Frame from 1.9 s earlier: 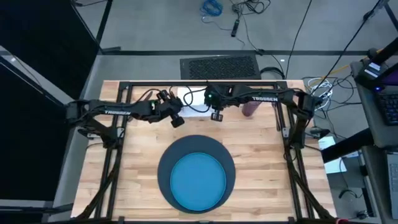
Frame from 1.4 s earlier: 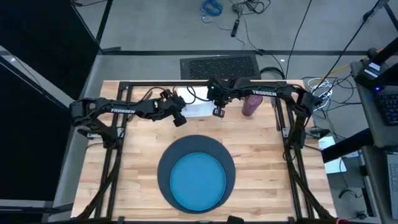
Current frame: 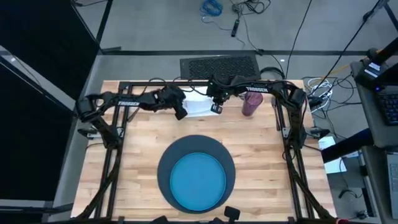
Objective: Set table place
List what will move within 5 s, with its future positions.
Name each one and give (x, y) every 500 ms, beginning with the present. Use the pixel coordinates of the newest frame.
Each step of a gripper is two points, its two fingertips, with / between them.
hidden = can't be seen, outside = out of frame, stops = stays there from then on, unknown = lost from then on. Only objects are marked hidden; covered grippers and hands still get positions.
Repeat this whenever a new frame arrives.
left gripper: (181, 105)/(177, 95) (180, 104)/(177, 98) (179, 103)/(177, 100) (178, 107)/(177, 105) (178, 108)/(177, 106) (179, 110)/(176, 104) (179, 110)/(175, 100) (179, 112)/(175, 101) (177, 118)/(173, 108) (174, 120)/(171, 110) (171, 121)/(167, 111)
right gripper: (211, 100)/(214, 91) (211, 98)/(213, 95) (211, 98)/(213, 95) (212, 97)/(213, 95) (212, 97)/(213, 95) (212, 97)/(213, 94) (211, 99)/(214, 91) (212, 94)/(215, 85) (213, 98)/(217, 88) (208, 104)/(212, 94) (204, 108)/(207, 101)

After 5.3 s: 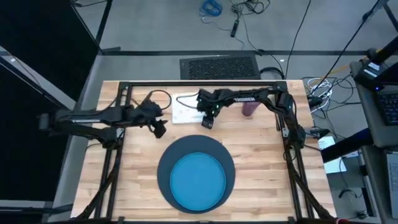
white folded napkin: (193, 108) (195, 126) (196, 125) (196, 125) (197, 122) stops
blue plate: (198, 182) (197, 190) stops
left gripper: (167, 121)/(163, 113) (173, 127)/(170, 119) (173, 127)/(171, 119) (173, 127)/(171, 118) (176, 128)/(173, 120) stops
right gripper: (203, 108)/(204, 105) (198, 129)/(199, 127) (195, 117)/(197, 109) (195, 117)/(197, 109) (197, 110)/(199, 104) (195, 103)/(200, 97) (197, 104)/(201, 97) (199, 107)/(203, 99) (198, 107)/(203, 100) stops

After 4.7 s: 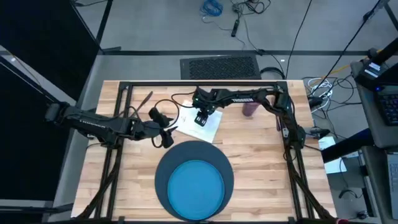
white folded napkin: (198, 121) (198, 121) (198, 121) (198, 121) (198, 121) (198, 121) (198, 119) (199, 116) (200, 114) (201, 110) (203, 107)
right gripper: (197, 110)/(201, 102) (197, 110)/(200, 102) (197, 110)/(200, 102) (197, 110)/(201, 102) (197, 110)/(201, 102) (198, 108)/(199, 105) (198, 106)/(199, 104) (198, 103)/(199, 101) (198, 101)/(199, 100) (197, 99)/(198, 97) (200, 94)/(201, 92)

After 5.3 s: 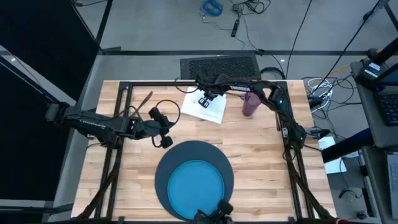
white folded napkin: (204, 105) (204, 105) (204, 105) (204, 105) (204, 105) (204, 104) (206, 104) (204, 105) (194, 114) stops
right gripper: (202, 91)/(203, 90) (200, 93)/(204, 86) (196, 93)/(200, 85) (192, 106)/(193, 96) (189, 110)/(191, 100) (188, 111)/(190, 103) (193, 108)/(195, 105) (190, 110)/(192, 107) (185, 118)/(186, 115) (182, 116)/(183, 108) (211, 121)/(211, 111)

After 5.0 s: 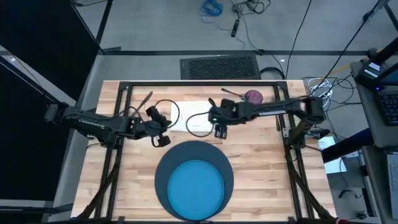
left gripper: (172, 123)/(171, 121) (175, 127)/(174, 126) (176, 127)/(175, 125) (176, 127)/(175, 125) (175, 129)/(175, 127) (175, 129)/(175, 128) (175, 129)/(175, 128) (175, 129)/(175, 128) (176, 130)/(175, 128) (177, 132)/(176, 127) (179, 134)/(177, 127)
right gripper: (211, 121)/(211, 111) (210, 125)/(210, 115) (208, 121)/(209, 112) (208, 119)/(210, 111) (205, 113)/(206, 110) (200, 119)/(202, 111) (202, 123)/(203, 114) (204, 125)/(205, 116) (206, 124)/(207, 115) stops

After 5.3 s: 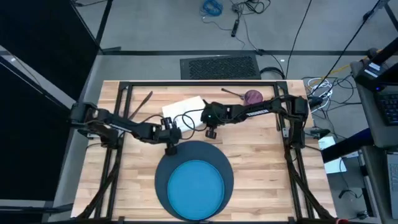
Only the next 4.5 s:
left gripper: (180, 135)/(178, 127) (181, 134)/(179, 126) (183, 133)/(180, 125) (183, 133)/(180, 125) (182, 133)/(179, 125) (180, 134)/(178, 127) (178, 130)/(177, 127) (178, 129)/(176, 127) (176, 127)/(175, 126) (175, 126)/(174, 124)

